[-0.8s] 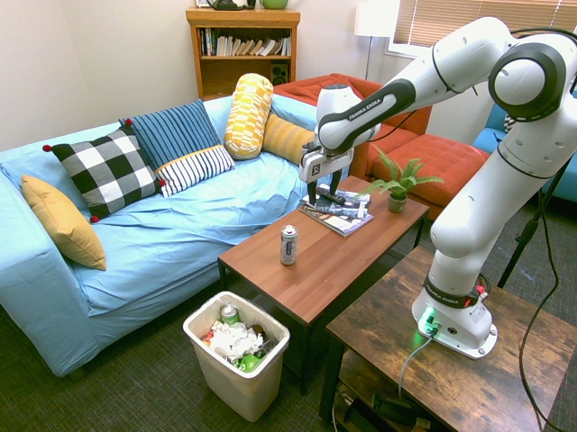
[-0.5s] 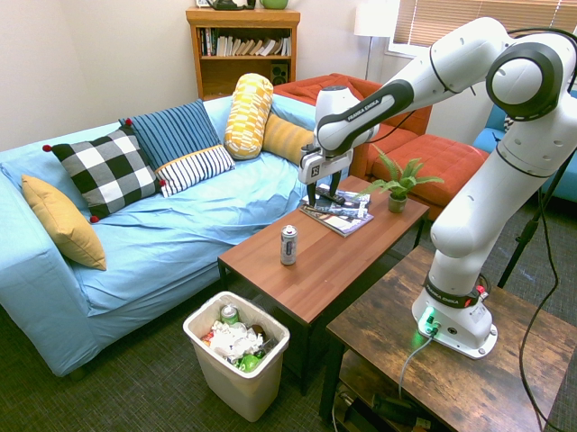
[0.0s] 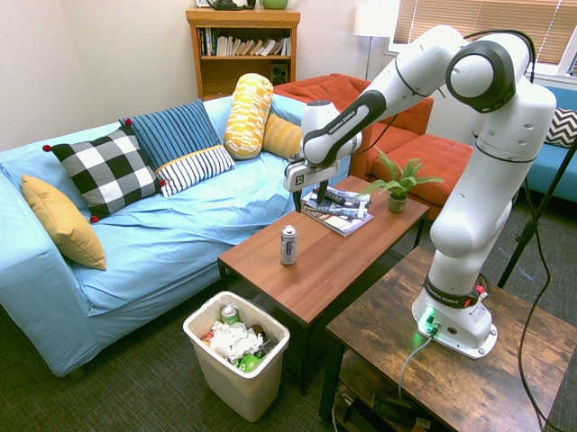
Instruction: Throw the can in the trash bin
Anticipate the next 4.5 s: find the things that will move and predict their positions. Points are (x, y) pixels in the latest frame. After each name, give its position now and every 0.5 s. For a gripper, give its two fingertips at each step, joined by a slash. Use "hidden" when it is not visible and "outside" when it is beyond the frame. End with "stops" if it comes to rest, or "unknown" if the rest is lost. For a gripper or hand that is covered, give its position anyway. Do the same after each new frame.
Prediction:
silver drink can: (288, 245) (288, 245) (288, 245) (288, 245) (288, 245) (288, 244) (262, 243) (231, 260) (219, 295) (221, 299)
robot gripper: (298, 212)/(319, 203) (288, 221)/(308, 213) (280, 231)/(301, 224) (277, 241)/(298, 234) (277, 245)/(298, 238) (280, 243)/(295, 236) (256, 243)/(268, 236) (224, 261)/(236, 252) (212, 298)/(223, 288) (213, 302)/(224, 291)

